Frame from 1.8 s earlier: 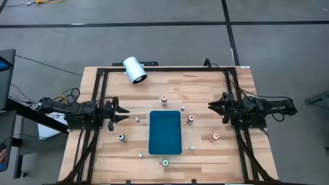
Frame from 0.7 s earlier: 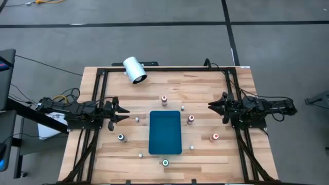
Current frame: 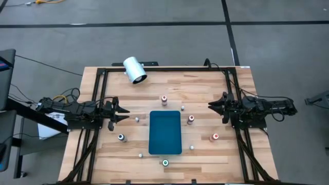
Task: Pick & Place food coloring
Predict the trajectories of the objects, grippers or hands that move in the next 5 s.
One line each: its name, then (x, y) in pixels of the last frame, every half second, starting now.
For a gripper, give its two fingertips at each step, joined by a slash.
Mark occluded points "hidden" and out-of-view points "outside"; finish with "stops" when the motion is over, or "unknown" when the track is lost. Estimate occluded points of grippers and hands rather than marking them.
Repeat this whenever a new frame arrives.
robot's left gripper: (130, 112)/(129, 116) (130, 112)/(130, 116) (128, 107)/(128, 111) (119, 106)/(119, 110) (121, 124)/(120, 126) (115, 120)/(116, 123) (116, 125)/(117, 128) (119, 122)/(120, 125) (116, 127)/(118, 130) (114, 130)/(118, 135) (118, 134)/(122, 141)

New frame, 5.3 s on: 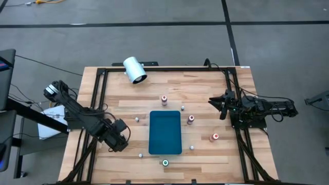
blue food coloring bottle: (122, 138) hidden hidden hidden (126, 137) (132, 128) (138, 121) (142, 118) (147, 115) (150, 112) (153, 110)
robot's left gripper: (119, 133)/(123, 140) (118, 136)/(123, 143) (119, 136)/(124, 142) (121, 137)/(124, 140) (121, 136)/(124, 139) (127, 125)/(129, 127) (137, 117)/(139, 120) (140, 116)/(141, 119) (143, 112)/(144, 115) (146, 107)/(148, 111) (149, 106)/(151, 110)

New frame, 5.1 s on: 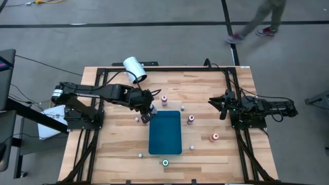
robot's left gripper: (149, 106)/(151, 110) (150, 105)/(152, 109) (152, 109)/(154, 113) (153, 113)/(155, 117) (153, 115)/(155, 119) (154, 116)/(156, 120) (154, 115)/(156, 120) (154, 115)/(156, 120) (153, 115)/(157, 122) (151, 112)/(154, 120) (147, 105)/(150, 113)

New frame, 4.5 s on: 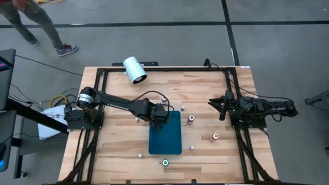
robot's left gripper: (151, 112)/(154, 120) (147, 105)/(150, 113) (147, 103)/(150, 111) (145, 101)/(149, 109) (139, 94)/(144, 103) (132, 90)/(136, 98) (132, 94)/(137, 103) (131, 100)/(135, 107) (129, 103)/(132, 109) (128, 104)/(130, 110) (128, 104)/(129, 111)
robot's right gripper: (208, 103)/(209, 100) (208, 103)/(209, 100) (208, 103)/(209, 100) (208, 103)/(209, 100) (208, 102)/(209, 100) (208, 102)/(209, 99) (207, 103)/(208, 100) (204, 108)/(204, 105) (200, 111)/(200, 108) (200, 117)/(199, 113) (200, 121)/(200, 118)

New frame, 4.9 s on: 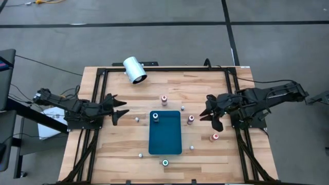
robot's right gripper: (200, 120)/(200, 117) (200, 123)/(200, 120) (199, 123)/(199, 120) (199, 122)/(199, 119) (196, 122)/(196, 118) (195, 124)/(196, 116) (191, 126)/(192, 117) (191, 119)/(194, 111) (191, 121)/(194, 112) (188, 123)/(191, 114) (188, 121)/(191, 114)

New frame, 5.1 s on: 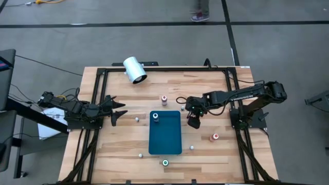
dark red food coloring bottle: (191, 120) (191, 119) (190, 118) (181, 122) (172, 126) (166, 124) (162, 117) (167, 118) (166, 119) stops
robot's right gripper: (189, 121)/(191, 114) (189, 119)/(190, 116) (189, 117)/(190, 114) (179, 114)/(179, 110) (175, 125)/(173, 121) (168, 122)/(168, 118) (164, 115)/(164, 112) (167, 117)/(167, 114) (165, 118)/(166, 114) stops

